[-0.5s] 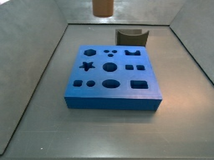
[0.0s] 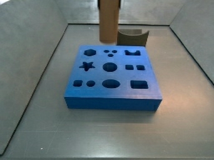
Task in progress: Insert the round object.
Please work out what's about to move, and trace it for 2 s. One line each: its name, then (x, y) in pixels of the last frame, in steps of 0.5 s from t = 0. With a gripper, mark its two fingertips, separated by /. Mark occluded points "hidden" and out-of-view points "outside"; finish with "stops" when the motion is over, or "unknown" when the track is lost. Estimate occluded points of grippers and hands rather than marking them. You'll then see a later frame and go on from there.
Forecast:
brown cylindrical peg: (109, 19) (110, 40) (111, 49) (111, 57) (111, 62)
robot gripper: (99, 9)/(120, 9) (100, 36)/(121, 37) (101, 45)/(121, 47) (102, 53)/(121, 54) (103, 59)/(121, 60)

